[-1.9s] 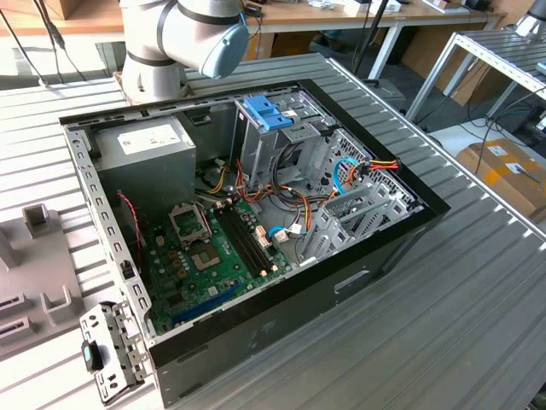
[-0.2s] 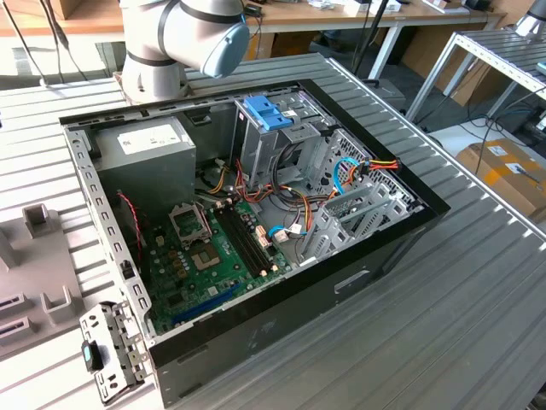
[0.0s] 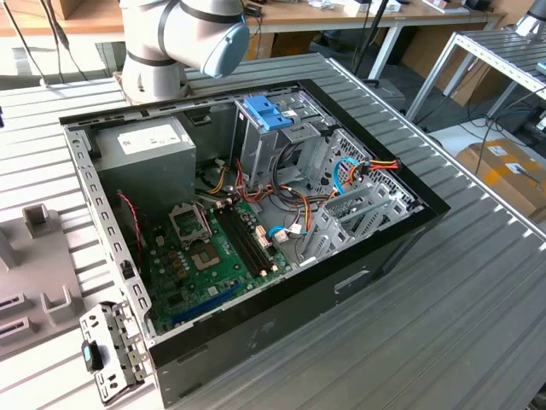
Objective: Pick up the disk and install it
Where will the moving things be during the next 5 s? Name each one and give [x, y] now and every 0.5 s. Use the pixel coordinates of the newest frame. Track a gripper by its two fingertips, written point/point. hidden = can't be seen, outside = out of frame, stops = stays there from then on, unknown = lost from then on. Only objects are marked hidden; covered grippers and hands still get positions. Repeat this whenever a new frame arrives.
hard disk drive in blue caddy: [1, 118] [3, 109] [5, 102] [7, 95] [8, 90] [10, 84] [11, 79] [13, 74] [15, 70] [17, 66] [18, 64]

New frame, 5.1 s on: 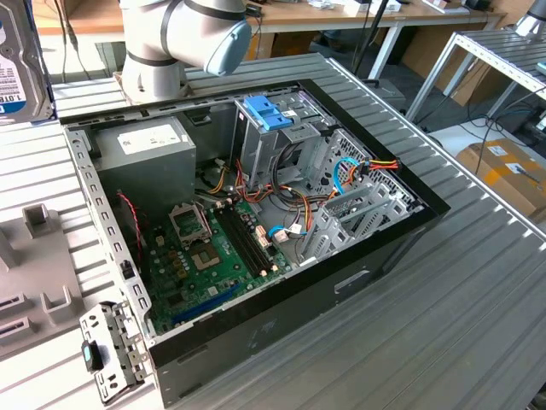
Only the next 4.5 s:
hard disk drive in blue caddy: [19, 63] [20, 62] [22, 61] [24, 60] [25, 58] [29, 57] [33, 57] [38, 56] [42, 55] [44, 55]
gripper: outside outside outside outside outside outside outside outside/[2, 51] [4, 35]/[10, 50] [13, 35]/[19, 50]

